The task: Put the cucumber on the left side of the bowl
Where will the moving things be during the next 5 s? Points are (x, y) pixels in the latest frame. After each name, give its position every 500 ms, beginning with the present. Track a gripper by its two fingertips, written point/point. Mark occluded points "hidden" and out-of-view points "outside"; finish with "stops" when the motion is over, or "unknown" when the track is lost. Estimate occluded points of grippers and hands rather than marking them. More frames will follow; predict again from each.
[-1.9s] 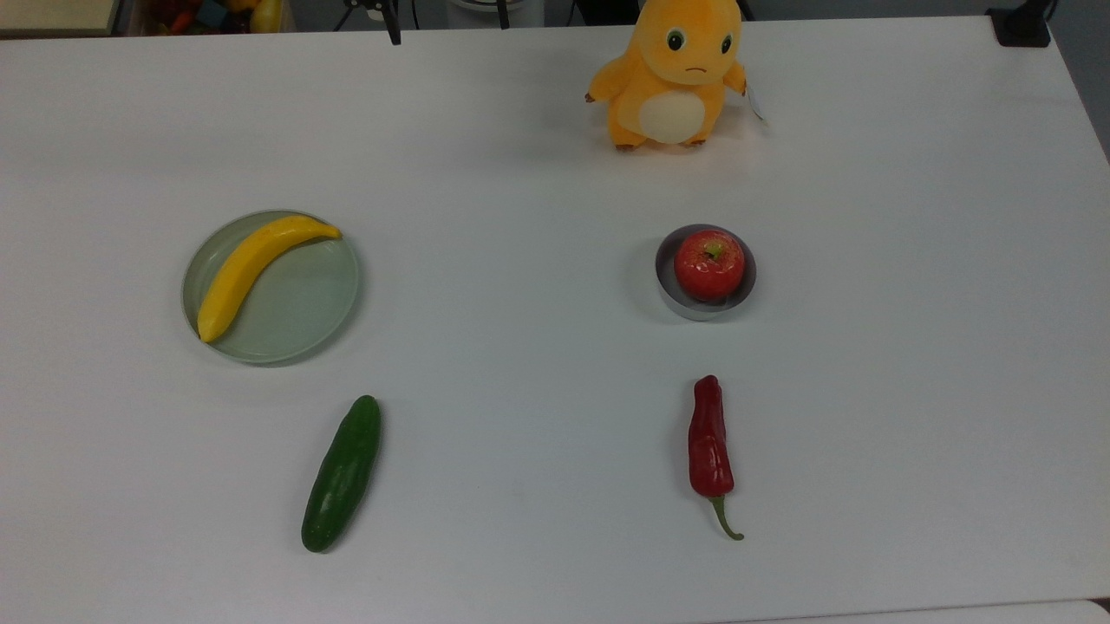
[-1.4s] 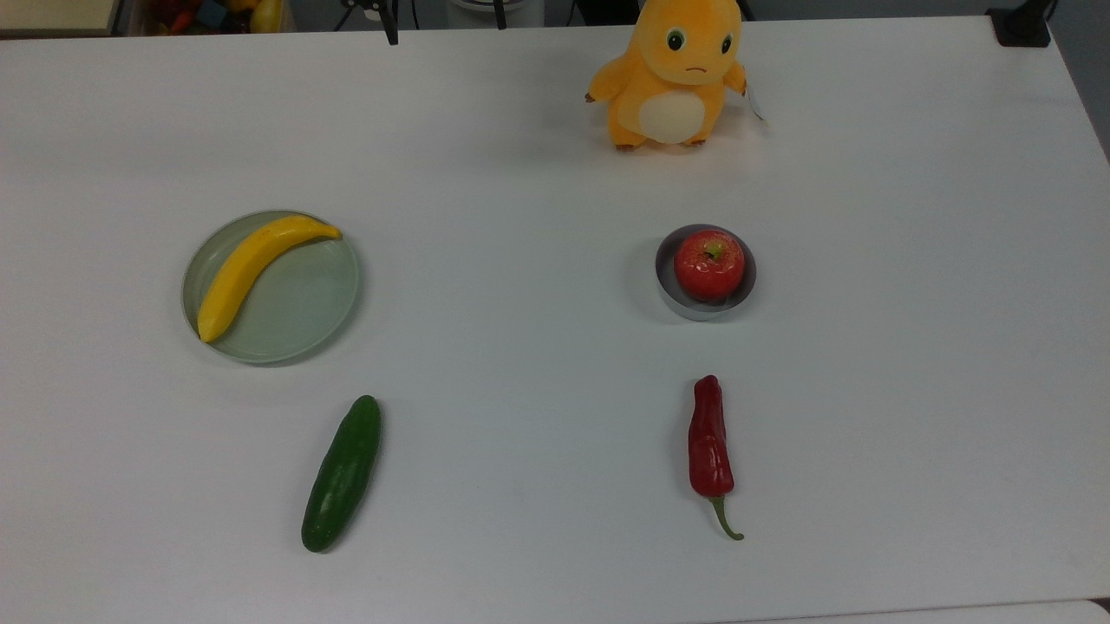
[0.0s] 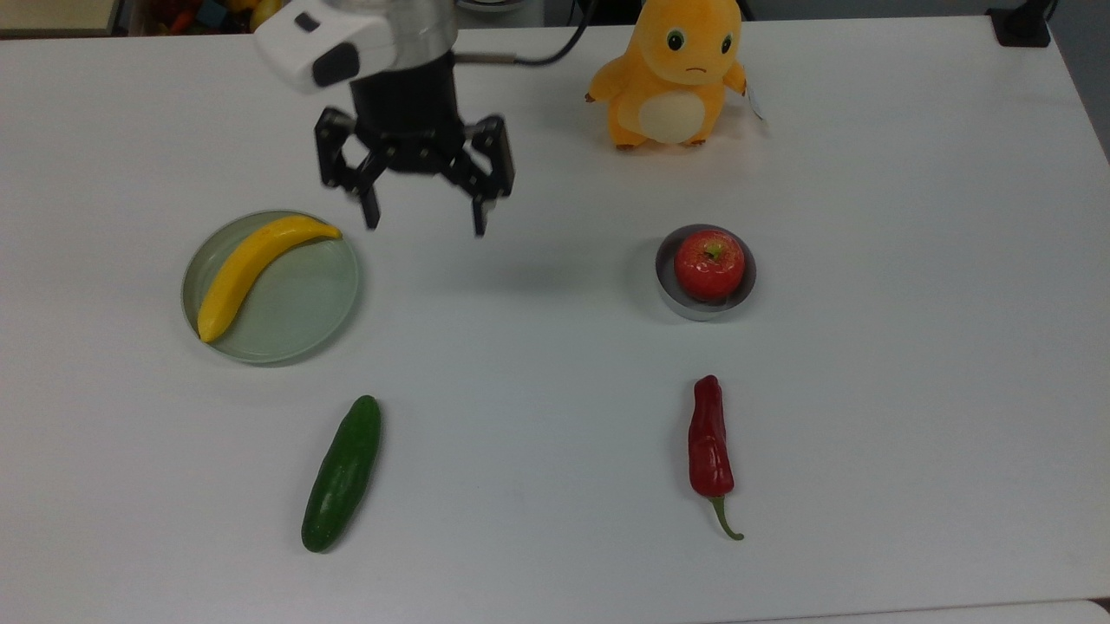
green cucumber: (342, 473) (342, 473) (342, 473) (342, 473) (342, 473) (335, 474) (335, 466) (477, 387) (633, 307) (781, 263) (818, 253)
gripper: (377, 220)/(475, 227) (317, 339)/(408, 354) (312, 403)/(398, 419) (310, 426)/(393, 441) (308, 434)/(389, 447) (320, 445)/(362, 451) (316, 440)/(360, 446) (418, 365)/(467, 371) (602, 279)/(652, 278) (750, 234)/(795, 226) (788, 226)/(828, 219)

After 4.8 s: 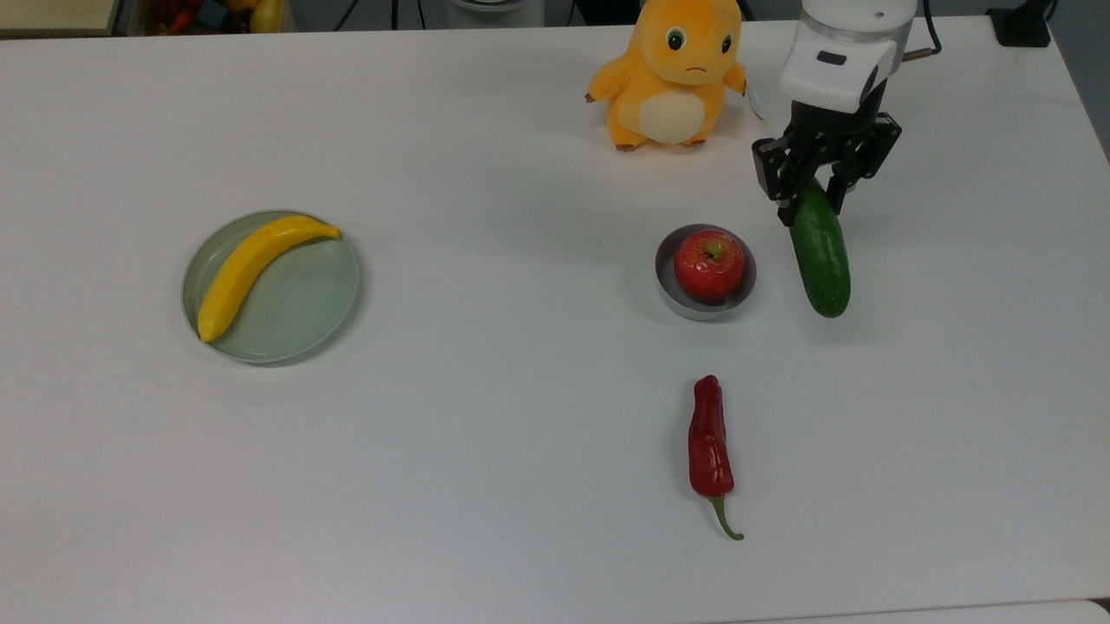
green cucumber: (820, 248) (811, 265) (799, 274) (787, 280) stops
gripper: (788, 220)/(828, 211) (788, 240)/(824, 235) (776, 247)/(811, 243) (765, 247)/(816, 241) (761, 245)/(823, 238) (767, 222)/(843, 219) (766, 117)/(853, 122) outside/(801, 1) outside outside (439, 0)/(537, 1)

